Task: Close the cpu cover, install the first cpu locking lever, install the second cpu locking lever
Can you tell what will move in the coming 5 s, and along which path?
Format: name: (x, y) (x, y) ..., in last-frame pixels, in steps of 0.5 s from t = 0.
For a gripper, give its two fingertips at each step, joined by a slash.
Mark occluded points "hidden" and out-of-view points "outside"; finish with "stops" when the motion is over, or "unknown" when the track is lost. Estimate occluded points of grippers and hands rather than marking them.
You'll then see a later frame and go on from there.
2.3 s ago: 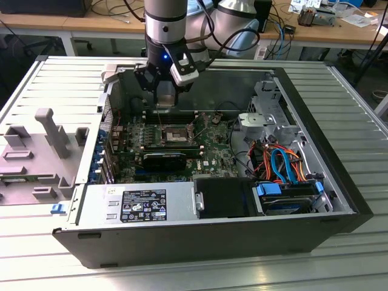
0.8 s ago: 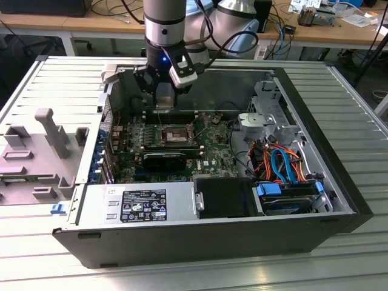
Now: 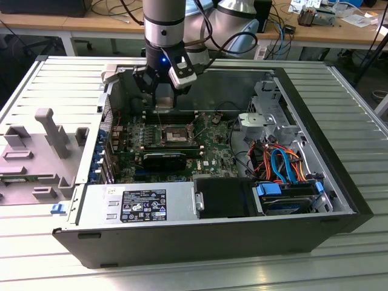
square silver CPU chip: (165, 103) (165, 103) (164, 104) (164, 104) (164, 102) (165, 100) stops
gripper: (173, 105)/(156, 104) (173, 106)/(156, 105) (173, 106)/(156, 106) (173, 107)/(155, 106) (173, 106)/(156, 106) (173, 104)/(156, 103) (174, 98)/(156, 98) stops

